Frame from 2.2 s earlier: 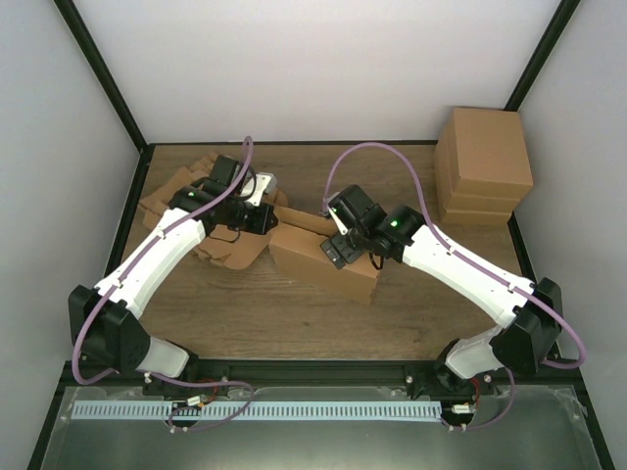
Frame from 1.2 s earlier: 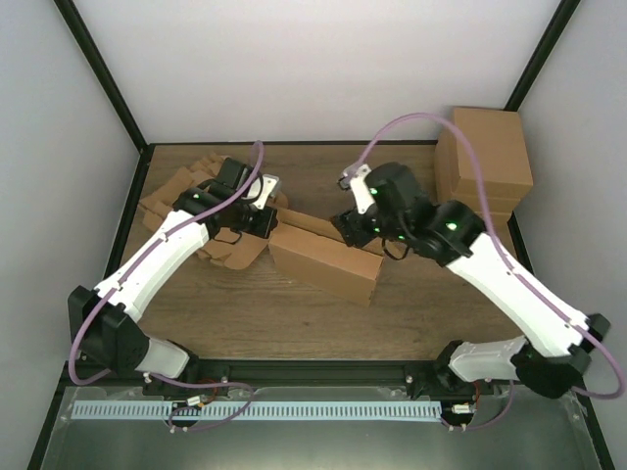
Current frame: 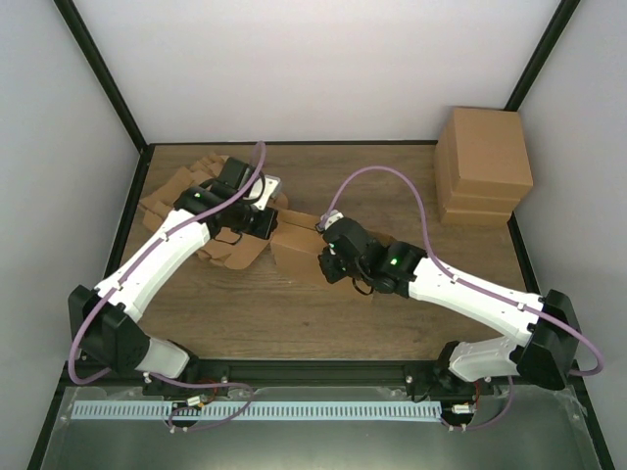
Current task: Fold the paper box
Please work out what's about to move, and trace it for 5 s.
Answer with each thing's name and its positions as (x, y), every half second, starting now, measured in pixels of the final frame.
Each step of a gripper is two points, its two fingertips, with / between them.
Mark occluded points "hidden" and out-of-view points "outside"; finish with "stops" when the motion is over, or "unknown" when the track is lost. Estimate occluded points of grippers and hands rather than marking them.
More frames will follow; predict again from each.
brown cardboard box: (328, 254) (328, 254) (328, 254) (328, 254) (326, 253) (320, 248) (317, 245) stops
robot's left gripper: (274, 225)/(275, 225) (276, 226)/(276, 226) (274, 226)/(274, 227) (275, 227)/(275, 227) (273, 230)/(274, 230) (257, 230)/(258, 230) stops
robot's right gripper: (326, 251)/(326, 251) (326, 251)/(326, 251) (326, 251)/(326, 251) (325, 251)/(327, 251) (326, 254)/(330, 251) (307, 244)/(310, 242) (315, 224)/(325, 219) (371, 211)/(391, 204) (367, 224)/(385, 217) (372, 222)/(394, 215) (371, 226)/(372, 225)

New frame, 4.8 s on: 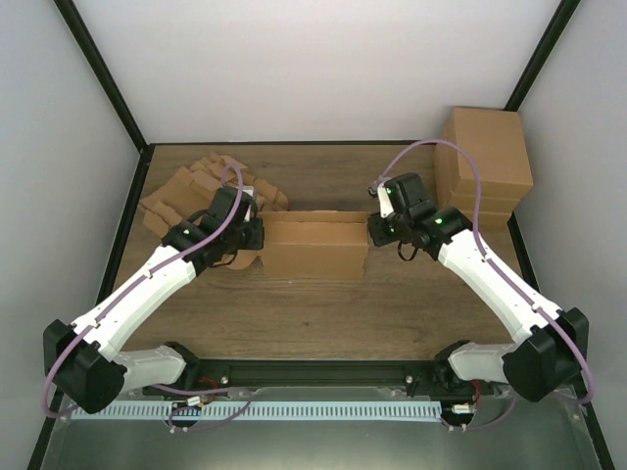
robot's right gripper: (371, 224)/(378, 222) (370, 226)/(370, 226) (369, 230)/(369, 230) (367, 232)/(367, 232) (368, 231)/(368, 231) (369, 230)/(369, 230) (367, 232)/(367, 232) (367, 235)/(367, 235) (367, 237)/(367, 237) (365, 241)/(374, 242) (362, 239)/(378, 239)

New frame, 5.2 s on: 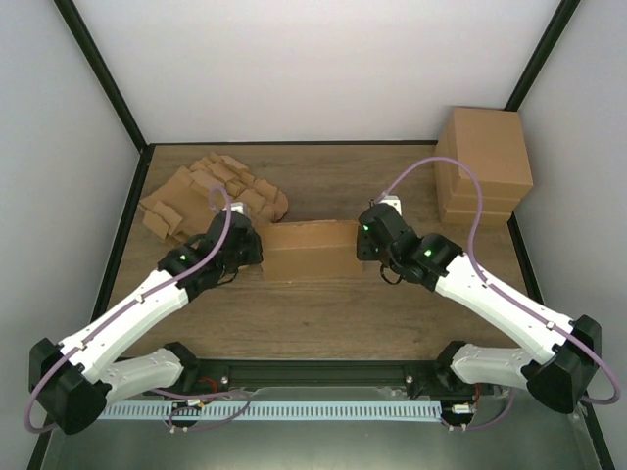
robot's left gripper: (250, 240)/(260, 239) (247, 235)/(263, 233) (255, 235)/(256, 235) (256, 235)/(256, 235) (258, 237)/(258, 237) (250, 246)/(264, 245) (237, 228)/(268, 226) (265, 203)/(266, 203) (277, 229)/(277, 229) (277, 227)/(277, 227) (275, 237)/(275, 237)
robot's right gripper: (360, 234)/(378, 234) (366, 232)/(378, 233) (368, 228)/(369, 228) (368, 230)/(368, 230) (367, 232)/(367, 232) (363, 238)/(373, 239) (357, 226)/(377, 225) (352, 200)/(352, 200) (347, 224)/(347, 224) (347, 224)/(347, 224) (347, 232)/(347, 232)

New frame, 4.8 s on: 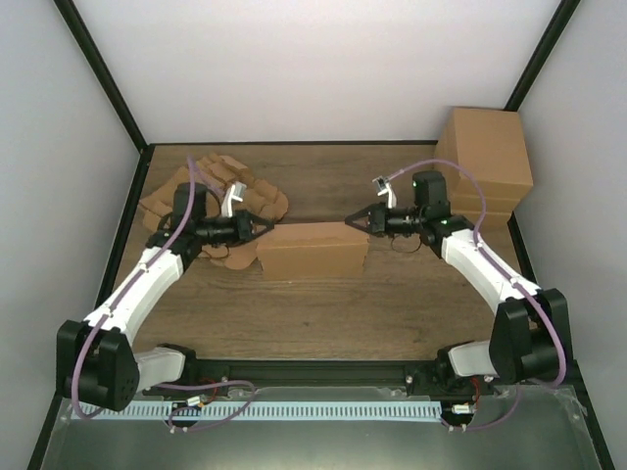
brown cardboard box: (312, 251) (312, 251) (312, 251) (312, 258) (320, 275) (323, 282) stops
robot's left gripper: (273, 226)/(273, 226) (274, 228)/(274, 228) (275, 236)/(275, 236) (273, 256)/(273, 256) (250, 276)/(267, 261) (251, 287)/(264, 264) (257, 302)/(272, 285) (265, 303)/(271, 297) (268, 297)/(275, 290) (270, 300)/(278, 292) (274, 296)/(277, 292)
robot's right gripper: (347, 221)/(347, 221) (347, 229)/(347, 229) (346, 232)/(346, 232) (351, 249)/(351, 249) (359, 274)/(363, 276) (356, 267)/(371, 272) (357, 261)/(380, 266) (354, 264)/(376, 269) (350, 267)/(373, 272) stops

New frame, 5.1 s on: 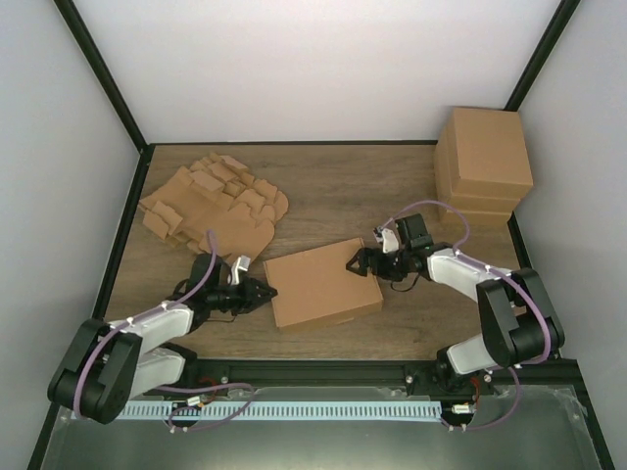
brown cardboard box: (322, 284) (322, 283) (321, 282) (320, 282) (320, 282) (320, 282) (330, 250) (389, 163) (475, 114) (496, 122) (507, 129)
robot's left gripper: (273, 295)/(276, 292) (269, 296)/(272, 294) (268, 296)/(270, 295) (268, 296)/(269, 295) (268, 296)/(269, 295) (268, 296)/(269, 295) (253, 291)/(273, 279) (244, 246)/(267, 239) (247, 251)/(269, 244) (252, 252)/(273, 244) (254, 251)/(276, 243)
robot's right gripper: (347, 267)/(371, 271) (350, 269)/(369, 276) (351, 271)/(365, 279) (359, 265)/(374, 276) (364, 264)/(374, 276) (360, 271)/(366, 280) (361, 253)/(368, 261) (413, 160)/(418, 176) (506, 139)/(495, 158) (519, 145)/(507, 165) (510, 141)/(502, 161)

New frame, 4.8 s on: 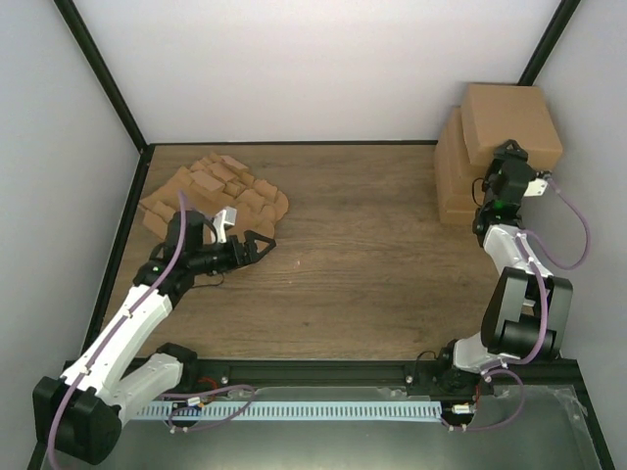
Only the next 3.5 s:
robot's left gripper: (254, 251)/(275, 243) (255, 251)/(277, 243) (256, 251)/(277, 243) (256, 253)/(278, 244) (256, 252)/(277, 244) (251, 252)/(275, 244) (236, 239)/(263, 238) (199, 246)/(233, 240)
robot's right gripper: (514, 141)/(505, 161) (506, 141)/(499, 161) (508, 140)/(500, 160) (511, 130)/(498, 164) (509, 150)/(496, 187) (446, 150)/(466, 178) (405, 228)/(434, 234) (408, 232)/(437, 234)

